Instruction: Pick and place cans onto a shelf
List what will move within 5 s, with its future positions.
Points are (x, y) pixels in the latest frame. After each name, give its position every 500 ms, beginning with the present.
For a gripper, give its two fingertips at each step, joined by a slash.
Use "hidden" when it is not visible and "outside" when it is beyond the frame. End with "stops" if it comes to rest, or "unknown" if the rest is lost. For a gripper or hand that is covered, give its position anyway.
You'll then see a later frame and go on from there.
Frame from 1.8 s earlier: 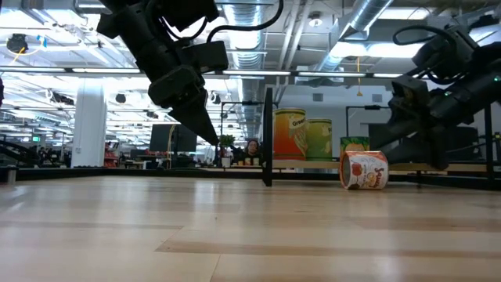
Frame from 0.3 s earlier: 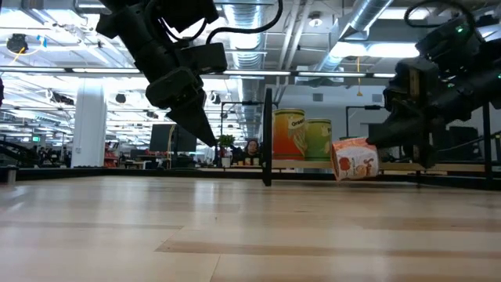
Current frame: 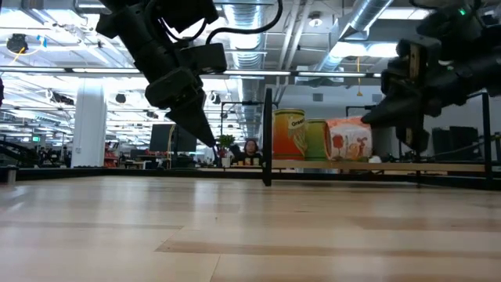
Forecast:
orange and white soup can: (348, 139) (363, 118) (365, 129) (368, 138) (371, 143) (373, 147) (373, 147) (373, 147) (373, 147) (369, 147) (367, 147)
robot's right gripper: (362, 121)/(362, 121) (371, 95)/(371, 95) (373, 121)/(373, 121) (377, 121)/(377, 121) (374, 131)/(374, 132) (372, 131)/(373, 133) (377, 97)/(378, 99) (412, 132)/(414, 132) (401, 134)/(404, 134) (394, 134)/(396, 133) (386, 132)/(389, 132)

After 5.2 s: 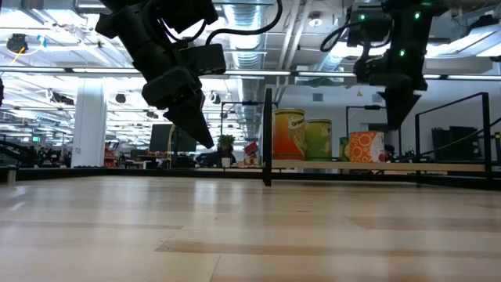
short light blue can: hidden hidden hidden hidden hidden hidden hidden hidden hidden (499, 146) (456, 115)
robot's right gripper: (392, 130)/(395, 130) outside outside outside (491, 169)/(493, 167) outside outside outside outside outside (455, 101)/(455, 101)

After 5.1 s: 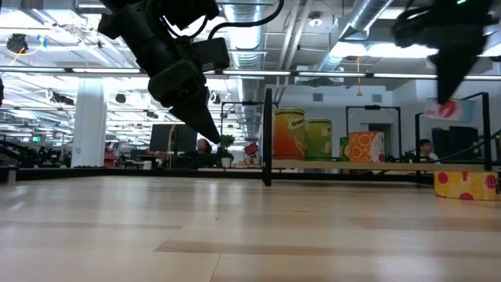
short light blue can: (449, 110) (407, 126) (395, 147) (394, 155) stops
short yellow dotted can: (467, 186) (467, 186) (467, 186) (467, 186) (467, 186) (467, 186) (467, 186) (467, 186) (467, 186) (466, 186) (458, 179)
robot's right gripper: (445, 102)/(445, 102) (399, 121)/(399, 121) (389, 145)/(389, 144) (388, 152)/(391, 151) (390, 137)/(394, 136) (418, 106)/(420, 109) (459, 127)/(462, 127) (453, 151)/(455, 149) (462, 173)/(463, 173) (463, 178)/(464, 177) (461, 173)/(461, 173)

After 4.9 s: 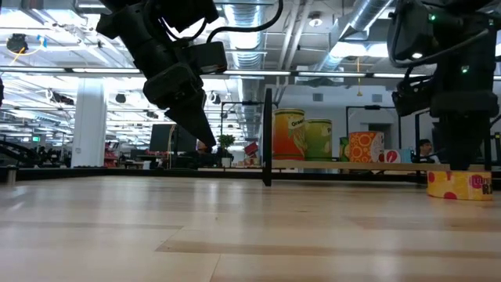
short yellow dotted can: (460, 185) (445, 143) (419, 143) (416, 152) stops
robot's right gripper: (461, 175)/(461, 175) (449, 130)/(449, 130) (430, 134)/(430, 134) (424, 144)/(425, 144) (426, 148)/(427, 147) (424, 148)/(429, 145) (380, 107)/(385, 109) (355, 120)/(362, 120) (387, 136)/(396, 136) (381, 152)/(383, 152) (371, 144)/(372, 144)

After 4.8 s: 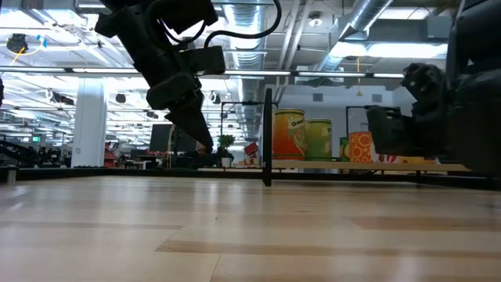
robot's left gripper: (210, 146)/(210, 146) (210, 146)/(210, 146) (210, 146)/(210, 146) (210, 146)/(210, 146) (210, 146)/(210, 146) (204, 150)/(204, 150) (152, 168)/(152, 168) (184, 122)/(184, 122) (191, 67)/(191, 67) (201, 72)/(201, 72) (203, 78)/(203, 78)
robot's right gripper: (374, 149)/(376, 148) (367, 142)/(369, 142) (368, 142)/(369, 142) (369, 142)/(371, 142) (371, 139)/(372, 139) (384, 69)/(386, 68) (448, 38)/(447, 38) (476, 27)/(474, 28) outside (374, 53)/(376, 53) (371, 55)/(372, 54)

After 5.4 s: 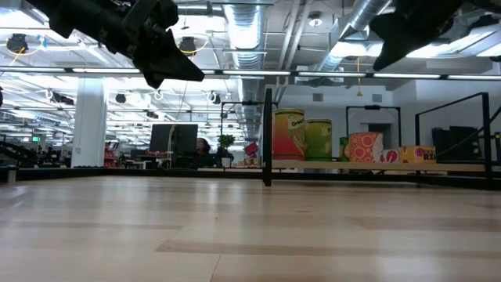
short yellow dotted can: (417, 154) (417, 154) (417, 154) (417, 154) (417, 154) (417, 154) (417, 154) (414, 155) (409, 155) stops
robot's right gripper: (373, 68)/(374, 68) (408, 107)/(409, 106) (435, 127)/(435, 126) (439, 143)/(439, 143) (433, 145)/(433, 144) (431, 147)/(431, 147) (440, 162)/(441, 161) (436, 158)/(437, 158) (430, 156)/(431, 155) (427, 151)/(428, 151) (396, 81)/(397, 81)

